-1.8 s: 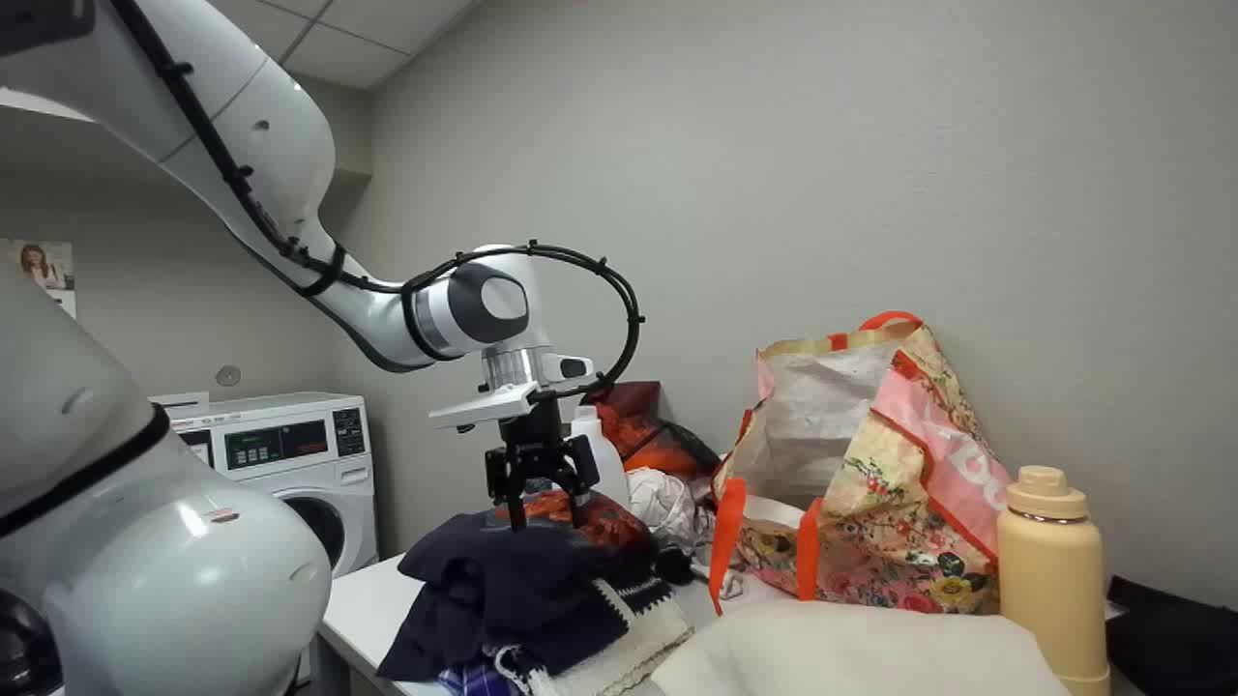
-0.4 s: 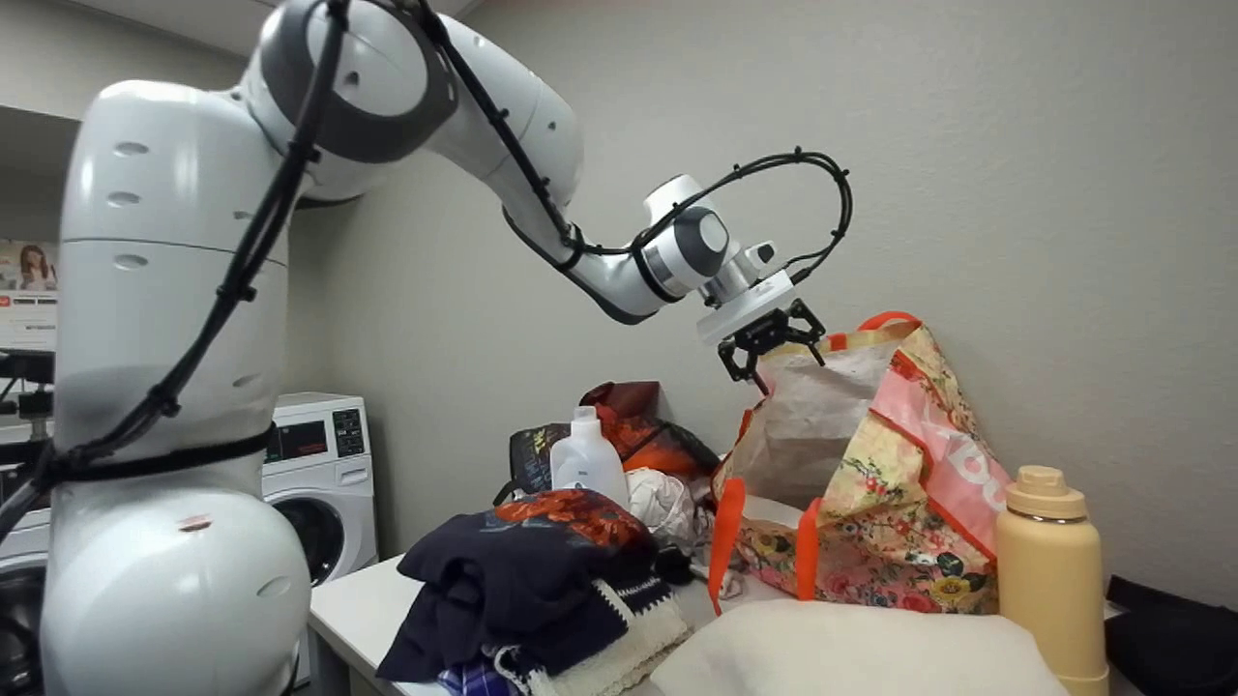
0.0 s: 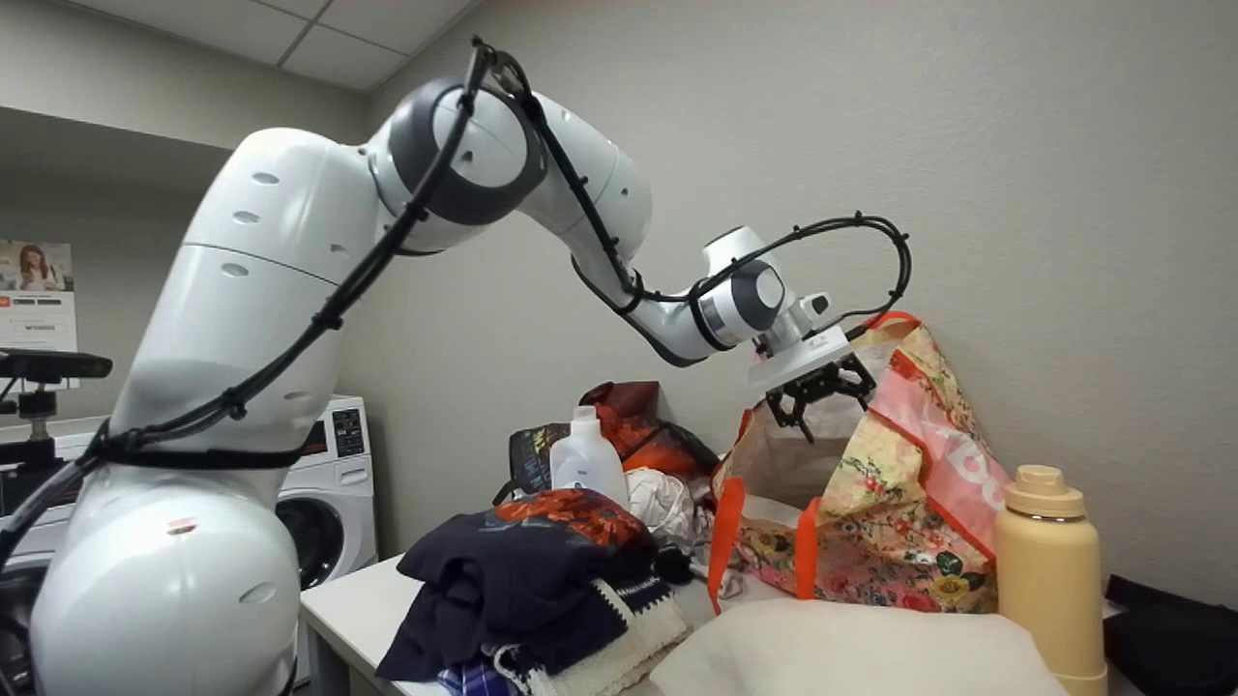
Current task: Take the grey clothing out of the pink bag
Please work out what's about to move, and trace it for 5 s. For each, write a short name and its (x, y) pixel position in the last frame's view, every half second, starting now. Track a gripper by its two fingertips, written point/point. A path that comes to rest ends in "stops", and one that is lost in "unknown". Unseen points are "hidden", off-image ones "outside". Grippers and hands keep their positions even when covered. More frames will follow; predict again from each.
grey clothing: hidden hidden hidden hidden hidden hidden hidden hidden hidden (793, 544) (793, 502)
pink floral tote bag: (867, 483) (867, 486) (869, 493) (867, 498) (865, 502) (860, 504) (855, 505) (851, 505) (852, 500) (855, 495) (855, 488)
gripper: (867, 414)/(814, 437) (881, 483)/(825, 500) (878, 523)/(822, 536) (873, 545)/(817, 555) (866, 557)/(809, 564) (854, 572)/(797, 575) (843, 587)/(785, 586) (827, 596)/(786, 594) (814, 592)/(800, 591) (810, 541)/(798, 541) (799, 463)/(788, 465)

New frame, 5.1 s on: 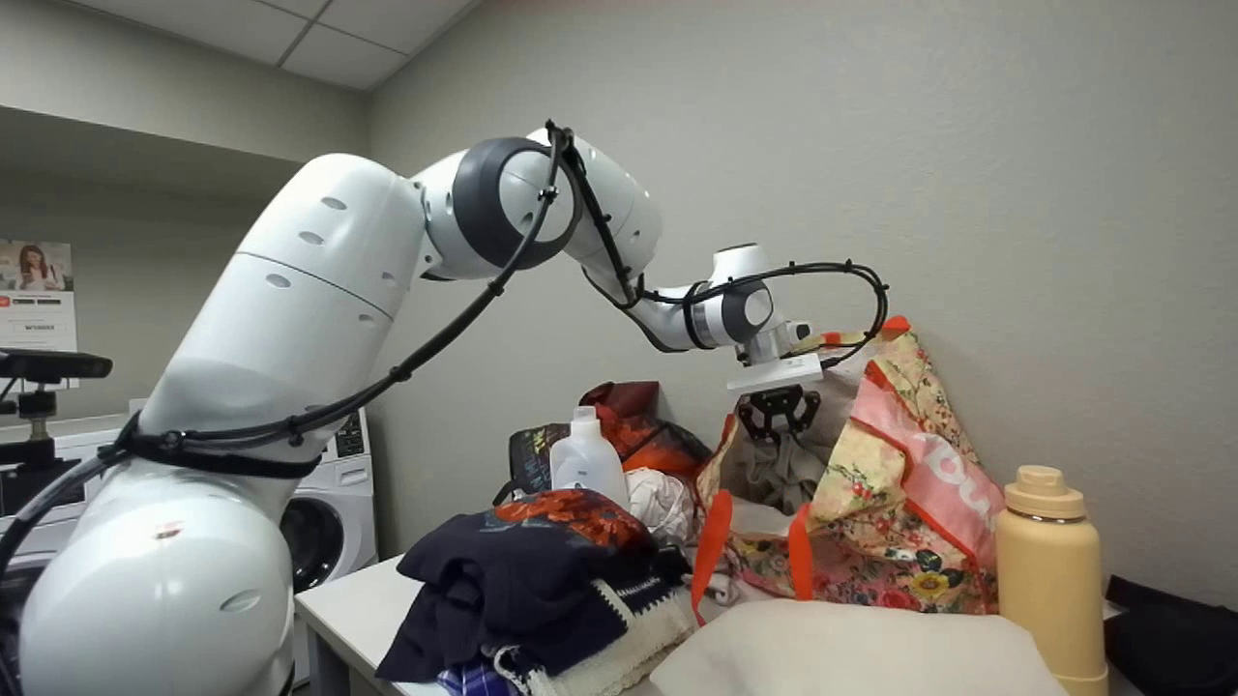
grey clothing: (793, 497) (802, 455) (812, 410) (834, 334) (928, 207) (1044, 125) (1091, 87) (1085, 133) (1143, 186) (1200, 274) (1208, 382)
gripper: (797, 453)/(787, 455) (797, 386)/(787, 389) (816, 313)/(806, 317) (838, 218)/(828, 224) (910, 108)/(900, 119) outside outside outside outside outside outside

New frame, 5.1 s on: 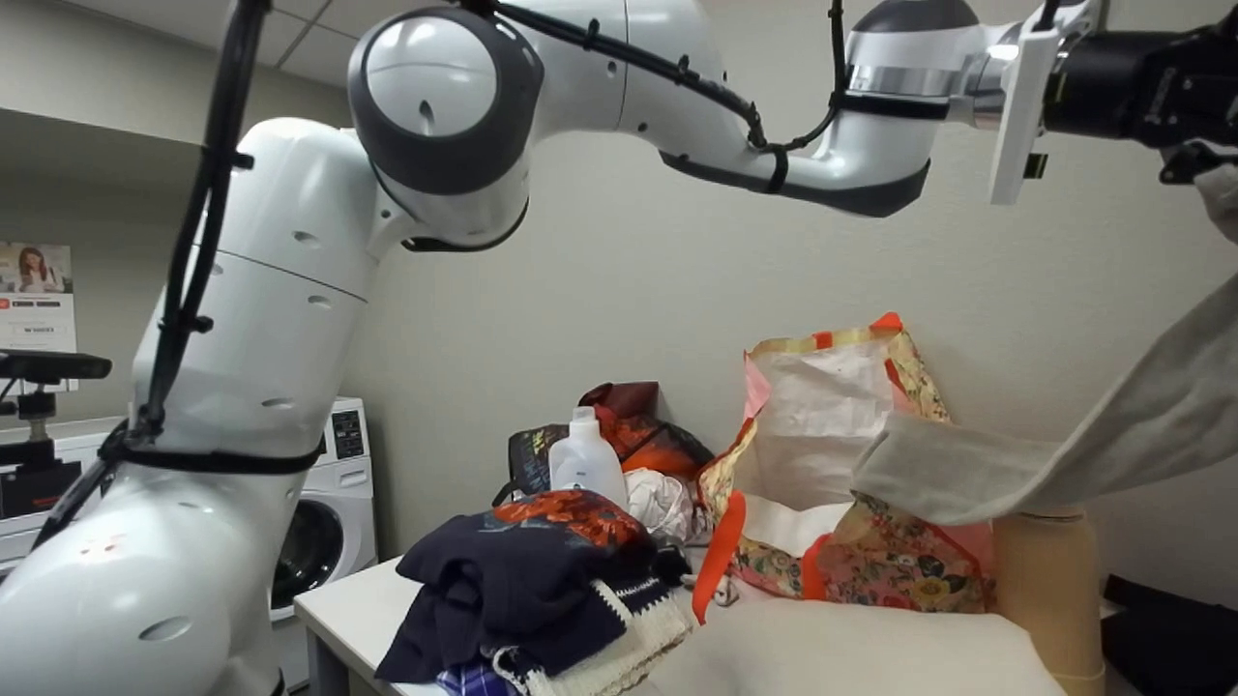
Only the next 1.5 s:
grey clothing: (1209, 396) (1151, 485) (1093, 575) (1054, 634)

